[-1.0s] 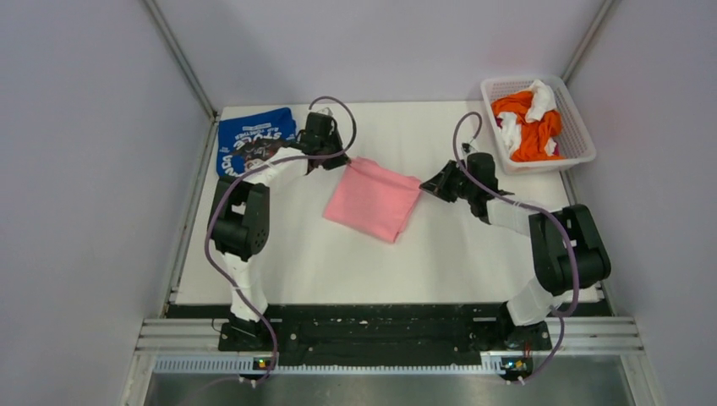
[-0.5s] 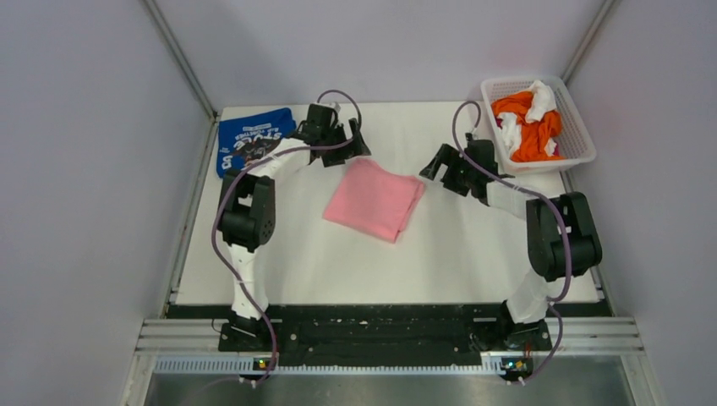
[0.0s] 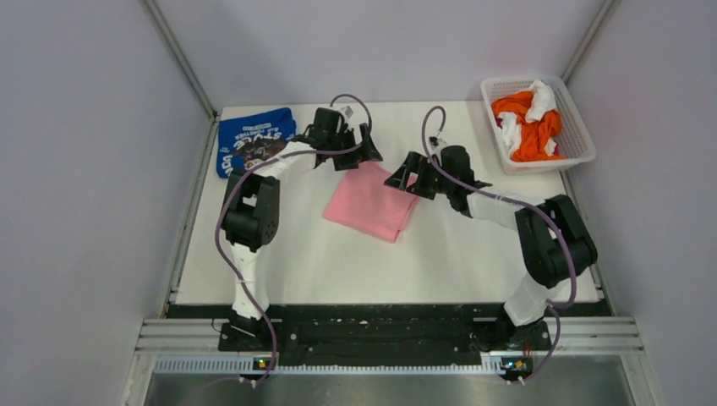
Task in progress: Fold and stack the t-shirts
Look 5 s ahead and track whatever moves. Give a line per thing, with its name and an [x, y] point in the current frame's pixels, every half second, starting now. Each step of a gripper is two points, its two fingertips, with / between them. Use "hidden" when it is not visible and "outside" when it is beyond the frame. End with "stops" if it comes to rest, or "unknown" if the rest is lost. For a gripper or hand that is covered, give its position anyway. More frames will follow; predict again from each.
pink t-shirt: [373, 200] [380, 210] [385, 215] [385, 214] [387, 213] [378, 203] [344, 178] [312, 151] [283, 130] [272, 127] [264, 135]
robot's left gripper: [358, 166]/[381, 159] [351, 193]/[373, 183] [340, 200]/[365, 191] [333, 219]/[358, 209] [351, 215]/[367, 208] [357, 202]/[357, 202] [322, 163]/[322, 163] [291, 132]/[291, 132] [276, 109]/[276, 109] [267, 105]/[267, 105] [244, 122]/[244, 122]
robot's right gripper: [386, 182]/[406, 188] [387, 184]/[409, 189] [395, 183]/[417, 184] [400, 227]/[419, 234] [402, 226]/[420, 234] [408, 226]/[427, 234] [429, 214]/[452, 223] [429, 219]/[453, 227] [429, 219]/[454, 228] stops

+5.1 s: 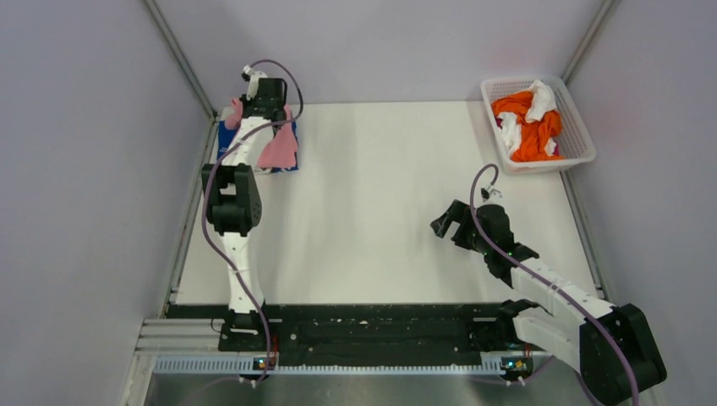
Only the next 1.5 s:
robot's left gripper: [243, 125]/[243, 125] [219, 138]/[245, 131] [247, 144]/[275, 130] [298, 207]/[324, 199]
robot's right gripper: [433, 223]/[459, 232] [436, 223]/[462, 233] [441, 221]/[467, 231] [452, 214]/[479, 227]

